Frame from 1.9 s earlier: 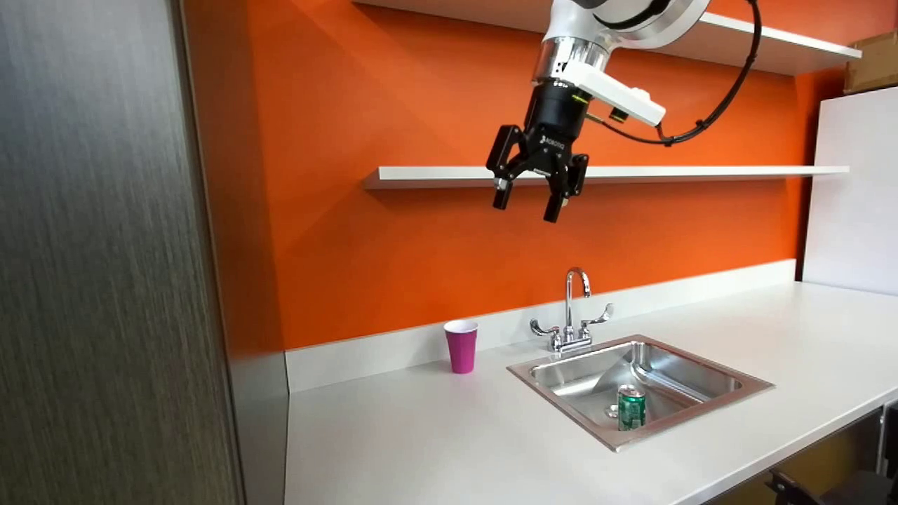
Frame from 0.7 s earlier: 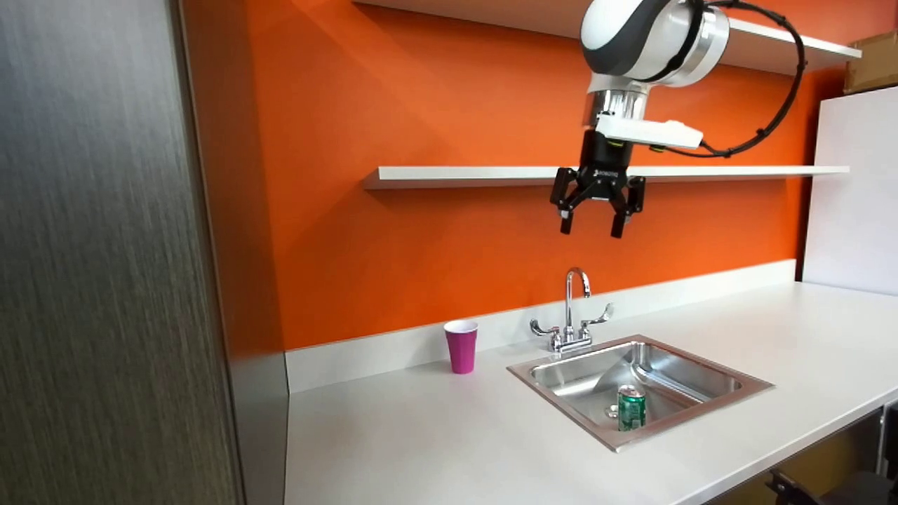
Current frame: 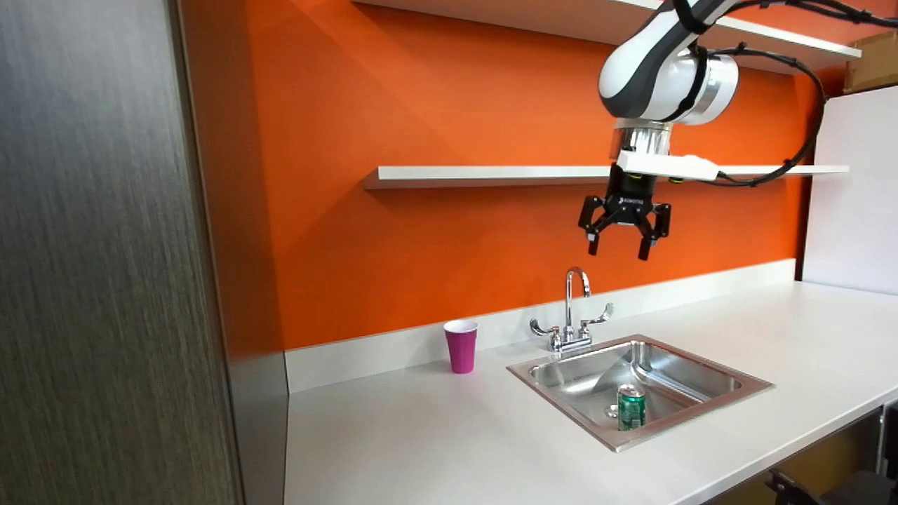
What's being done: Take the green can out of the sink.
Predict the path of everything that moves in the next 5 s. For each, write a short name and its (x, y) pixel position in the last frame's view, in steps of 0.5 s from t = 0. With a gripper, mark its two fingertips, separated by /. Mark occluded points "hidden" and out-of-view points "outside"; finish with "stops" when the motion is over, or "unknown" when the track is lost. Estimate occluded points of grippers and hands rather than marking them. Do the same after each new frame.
gripper: (640, 259)/(595, 255) (651, 289)/(608, 287) (653, 313)/(612, 314) (647, 327)/(610, 330) (649, 344)/(614, 349) (652, 362)/(618, 368) (654, 373)/(621, 380) (656, 381)/(623, 389) (653, 388)/(621, 396) (643, 392)/(612, 400) (642, 394)/(611, 403)

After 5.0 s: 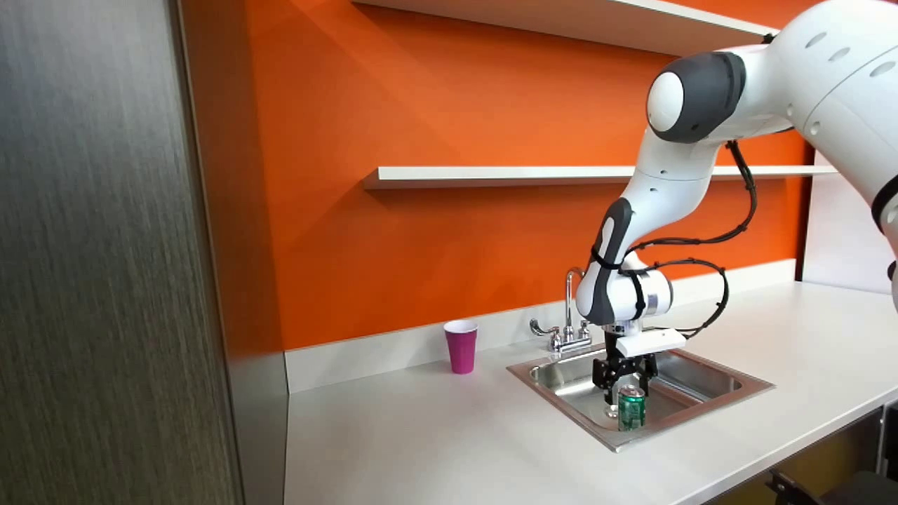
green soda can: (631, 411) (630, 411) (626, 408) (621, 404) (611, 383) (602, 362) (588, 354) (556, 371) (541, 391) (541, 401) (544, 404)
gripper: (642, 394)/(611, 403) (642, 398)/(614, 406) (640, 401)/(619, 407) (631, 392)/(611, 398) (617, 370)/(597, 375) (611, 350)/(591, 356) (601, 340)/(580, 346) (563, 355)/(544, 363) (548, 374)/(530, 385) (548, 384)/(530, 395) (549, 387)/(532, 399)

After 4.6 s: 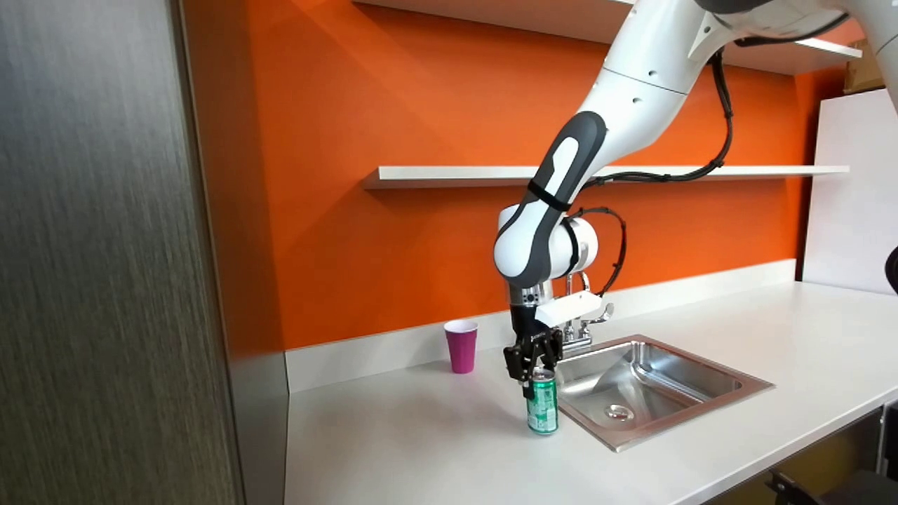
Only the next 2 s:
gripper: (548, 385)/(531, 396) (550, 387)/(532, 399) (553, 380)/(527, 398) (547, 360)/(518, 376) (543, 329)/(510, 340)

